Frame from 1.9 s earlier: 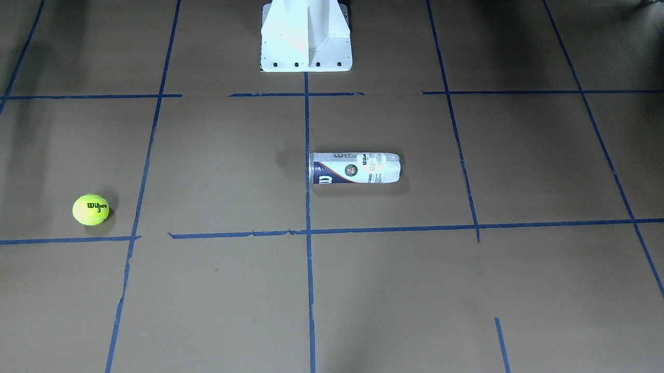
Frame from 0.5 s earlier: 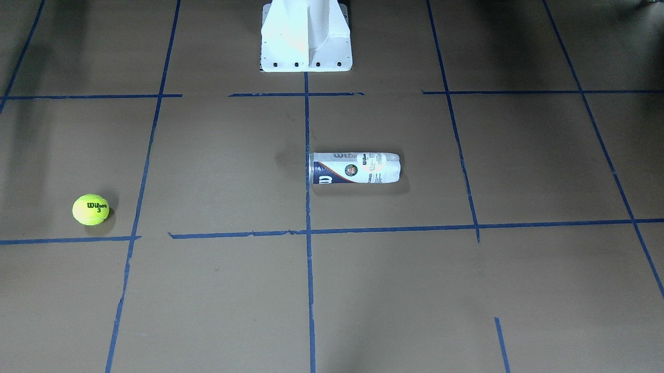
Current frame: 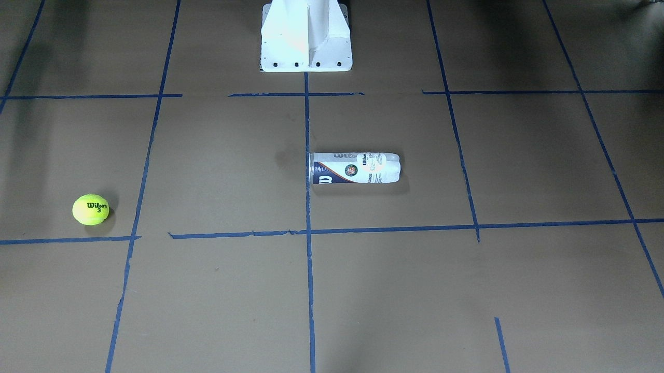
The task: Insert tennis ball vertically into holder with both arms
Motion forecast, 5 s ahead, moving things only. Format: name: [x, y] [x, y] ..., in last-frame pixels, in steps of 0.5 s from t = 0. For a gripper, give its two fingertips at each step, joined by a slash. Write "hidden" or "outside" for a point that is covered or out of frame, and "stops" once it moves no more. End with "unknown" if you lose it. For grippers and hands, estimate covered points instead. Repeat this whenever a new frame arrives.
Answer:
robot's left gripper: outside outside/[652, 111] [647, 136]/[610, 117] [551, 160]/[519, 130] [443, 161]/[419, 129] [375, 154]/[358, 122] [340, 153]/[329, 123] [324, 171]/[318, 142] [318, 172]/[316, 144] [315, 173]/[314, 146] [318, 180]/[316, 154]

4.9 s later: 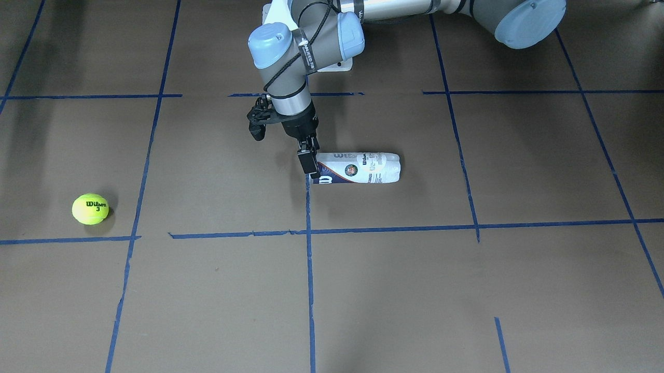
Wilson tennis ball can: [355, 168] [355, 167] [355, 166] [348, 161] [326, 150] [302, 144] [278, 142] [253, 140] [272, 148] [294, 156] [300, 157]
robot's left gripper: [317, 179]/[316, 153] [321, 183]/[320, 157] [322, 184]/[321, 158] [322, 183]/[321, 162] [303, 169]/[302, 150] [253, 147]/[243, 127] [234, 129]/[217, 103] [242, 142]/[227, 115] [280, 158]/[265, 131] [294, 162]/[278, 136] [301, 163]/[285, 136]
robot's right gripper: outside outside outside outside outside outside outside outside [21, 178]/outside [63, 189]/[18, 204] [80, 189]/[36, 203]

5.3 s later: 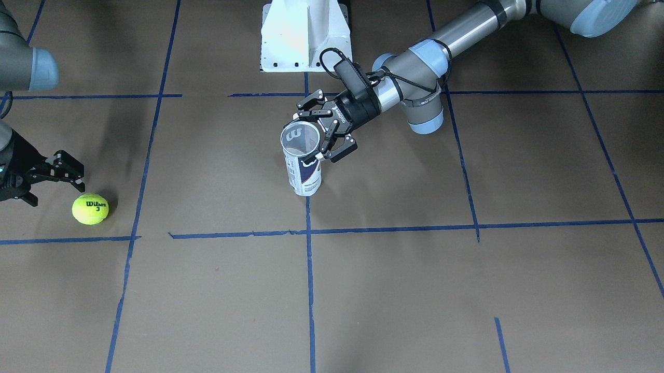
yellow tennis ball: [90, 209] [90, 209] [98, 205] [123, 190] [149, 175] [189, 156] [274, 125] [294, 124] [303, 126] hidden hidden
robot's right gripper: [86, 191]/[42, 205] [99, 195]/[56, 208] [112, 205]/[71, 217] [110, 214]/[80, 223] [134, 196]/[104, 204] [220, 157]/[190, 165] [305, 128]/[274, 137] [326, 135]/[296, 143] [328, 132]/[295, 140] [325, 130]/[288, 139] [313, 127]/[271, 138]

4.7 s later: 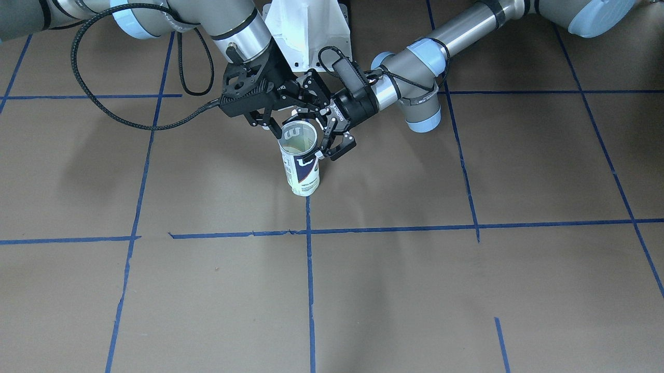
robot's right gripper: [326, 125]/[285, 137] [270, 142]/[228, 153] [133, 213]/[84, 222] outside outside outside outside outside outside outside [22, 281]/outside

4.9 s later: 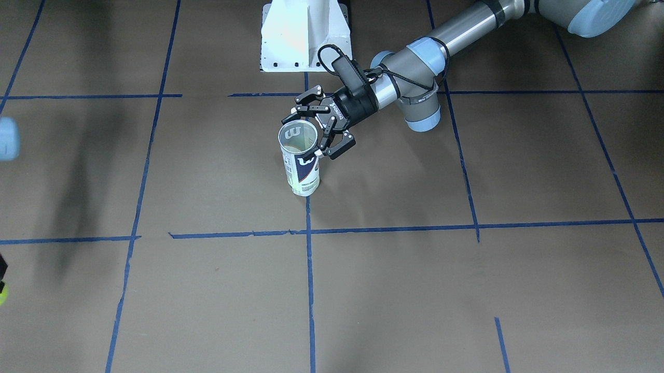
yellow tennis ball: [0, 293] [128, 198] [227, 132] [256, 133] [286, 134] [299, 140] [300, 150] [301, 157] stops
robot's left gripper: [301, 160]/[283, 129] [301, 160]/[283, 129] [302, 160]/[283, 129] [302, 161]/[283, 130] [302, 161]/[284, 130] [303, 162]/[284, 131] [305, 162]/[285, 130] [327, 156]/[307, 123] [369, 157]/[343, 121] [467, 218]/[429, 186] [605, 251]/[556, 231]
robot's right gripper: [6, 290]/outside [146, 188]/[116, 191] [259, 122]/[233, 122] [301, 122]/[278, 116] [311, 130]/[290, 122] [311, 133]/[279, 121] [243, 167]/[209, 154] [103, 213]/[67, 200] outside outside outside

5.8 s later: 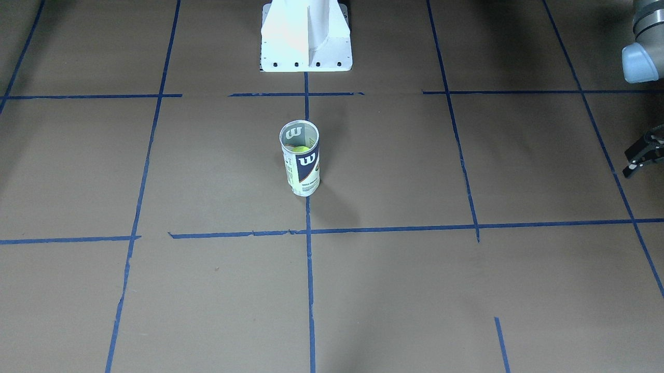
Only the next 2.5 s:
robot's left gripper: outside/[627, 177] [660, 156]/[627, 153] outside/[654, 136] outside outside outside

